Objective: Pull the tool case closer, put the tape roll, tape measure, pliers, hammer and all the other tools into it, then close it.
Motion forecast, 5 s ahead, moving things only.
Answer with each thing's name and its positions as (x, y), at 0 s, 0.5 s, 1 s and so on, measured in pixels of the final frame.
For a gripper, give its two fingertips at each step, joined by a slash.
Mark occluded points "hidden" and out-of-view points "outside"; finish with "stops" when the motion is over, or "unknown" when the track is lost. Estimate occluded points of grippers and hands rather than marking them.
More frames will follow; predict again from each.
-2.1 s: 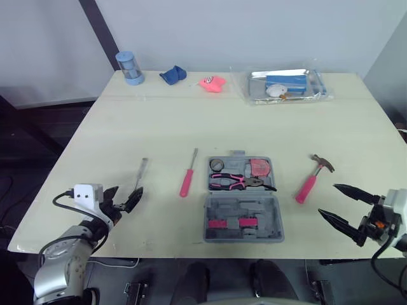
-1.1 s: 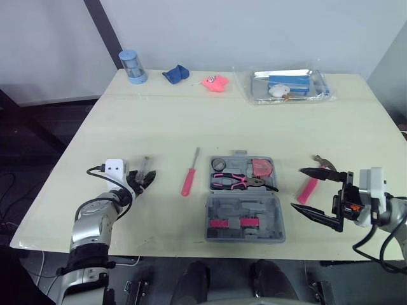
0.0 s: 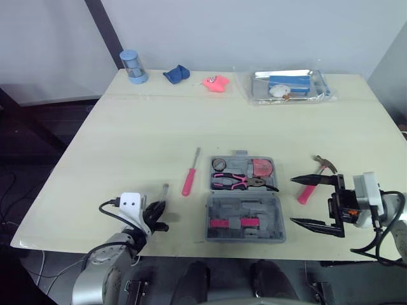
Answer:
clear tester screwdriver: (159, 206) (162, 209) (160, 210) (160, 210) (160, 210) (160, 210) (158, 208) (159, 215) (150, 217) (169, 189) (166, 185)
left gripper: (161, 201)/(165, 201) (153, 203)/(177, 204) (155, 181)/(175, 196) (167, 189)/(153, 217) (169, 194)/(152, 211) (172, 200)/(150, 205) (161, 203)/(155, 205) (160, 207)/(155, 209) (151, 212)/(146, 213) (173, 189)/(170, 192) (169, 186)/(168, 189)
right gripper: (290, 180)/(289, 219) (287, 182)/(287, 222) (284, 180)/(284, 219) (280, 177)/(279, 215) (278, 176)/(276, 214) (276, 174)/(274, 213) (276, 173)/(273, 212) (275, 173)/(272, 211) (272, 173)/(270, 211) stops

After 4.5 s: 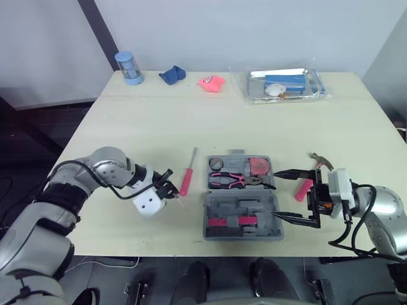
clear tester screwdriver: (169, 189) (166, 185) (163, 182) (163, 190) (166, 197) (167, 198) (167, 198) (167, 199) (184, 188) (205, 183) (222, 190)
left gripper: (173, 189)/(170, 192) (169, 186)/(168, 189) (165, 184)/(166, 186) (163, 190)/(166, 192) (167, 193)/(172, 195) (168, 194)/(173, 196) (168, 195)/(173, 196) (168, 195)/(172, 196) (186, 185)/(189, 188) (207, 180)/(209, 185) (225, 187)/(226, 193)
right gripper: (272, 174)/(270, 212) (272, 175)/(271, 213) (272, 176)/(271, 215) (272, 176)/(272, 214) (272, 176)/(272, 213) (272, 175)/(272, 213) (273, 175)/(272, 212) (273, 174)/(272, 212) (276, 173)/(274, 210) (279, 173)/(278, 209) (292, 178)/(288, 212)

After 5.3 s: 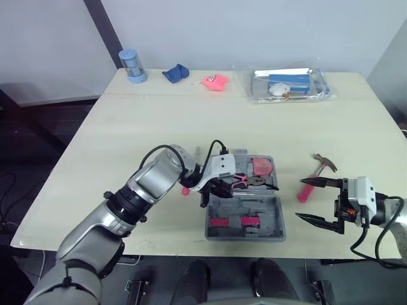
clear tester screwdriver: (228, 193) (231, 198) (230, 198) (236, 199) stops
left gripper: (232, 190)/(233, 196) (235, 197)/(236, 202) (235, 197)/(237, 202) (239, 194)/(241, 206) (240, 191)/(240, 205) (240, 172)/(243, 186) (236, 187)/(237, 190) (238, 195)/(239, 197) (233, 192)/(234, 195) (210, 179)/(211, 182) (162, 187)/(174, 193)
right gripper: (300, 180)/(294, 213) (302, 179)/(296, 211) (300, 176)/(294, 208) (300, 176)/(293, 208) (298, 175)/(291, 207) (297, 176)/(291, 208) (298, 176)/(291, 207) (300, 176)/(292, 207) (306, 177)/(297, 206) (318, 179)/(306, 203) (348, 195)/(331, 215)

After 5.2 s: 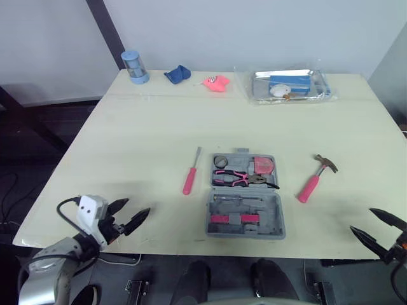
pink-handled hammer: (315, 177) (315, 177) (315, 177) (315, 177) (315, 177) (315, 177) (323, 193) (321, 221) (316, 223) (310, 217) (310, 217)
left gripper: (129, 199)/(150, 208) (120, 201)/(142, 209) (150, 176)/(167, 194) (172, 159)/(185, 184) (183, 154)/(193, 184) (195, 149)/(202, 183) (198, 154)/(205, 189) (198, 165)/(203, 202) (200, 175)/(200, 215) (202, 184)/(198, 227) (187, 186)/(180, 229)
right gripper: (369, 208)/(350, 226) (383, 211)/(361, 227) (360, 189)/(338, 201) (343, 174)/(322, 182) (334, 170)/(318, 174) (326, 166)/(314, 165) (323, 178)/(317, 178) (318, 201)/(312, 202) (313, 203)/(307, 204) (310, 198)/(303, 199) (314, 191)/(301, 201)

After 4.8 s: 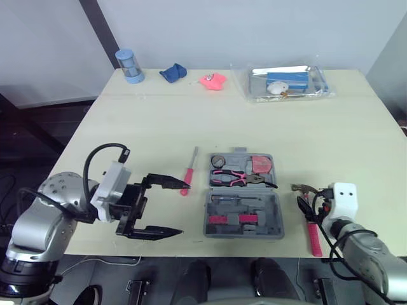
pink-handled hammer: (310, 217) (310, 217) (309, 217) (310, 214) (315, 211) (319, 208) (315, 201) (308, 192) stops
left gripper: (191, 187)/(183, 231) (182, 184)/(175, 227) (179, 186)/(172, 229) (180, 187)/(174, 230) (182, 185)/(177, 229) (183, 184)/(180, 227) (187, 184)/(183, 228) (191, 184)/(187, 230) (192, 184)/(188, 230) (193, 183)/(188, 228) (194, 180)/(189, 226)
right gripper: (317, 194)/(298, 196) (308, 186)/(305, 209) (300, 185)/(313, 208) (303, 190)/(318, 205) (313, 195)/(321, 205) (324, 199)/(325, 205) (322, 201)/(320, 205) (317, 201)/(312, 205) (321, 196)/(310, 201) (319, 196)/(304, 203) (314, 198)/(309, 200)

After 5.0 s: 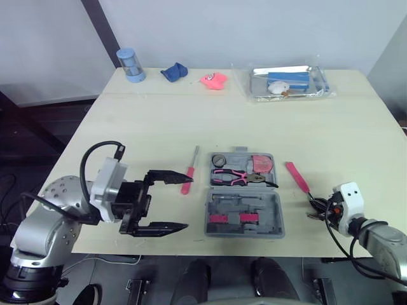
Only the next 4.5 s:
pink-handled hammer: (308, 192) (312, 192) (282, 192) (257, 198) (248, 203) (246, 206) (242, 208) stops
left gripper: (194, 180)/(189, 226) (191, 175)/(188, 219) (181, 177)/(179, 217) (173, 186)/(169, 225) (169, 190)/(164, 230) (169, 192)/(164, 231) (169, 194)/(163, 233) (170, 194)/(165, 234) (173, 194)/(167, 234) (171, 198)/(170, 236)
right gripper: (314, 198)/(309, 200) (319, 198)/(315, 201) (293, 193)/(291, 198) (270, 196)/(268, 201) (260, 200)/(260, 205) (258, 203)/(257, 208) (253, 205)/(252, 210) (239, 202)/(238, 205) (235, 202)/(235, 205) (245, 193)/(245, 196)

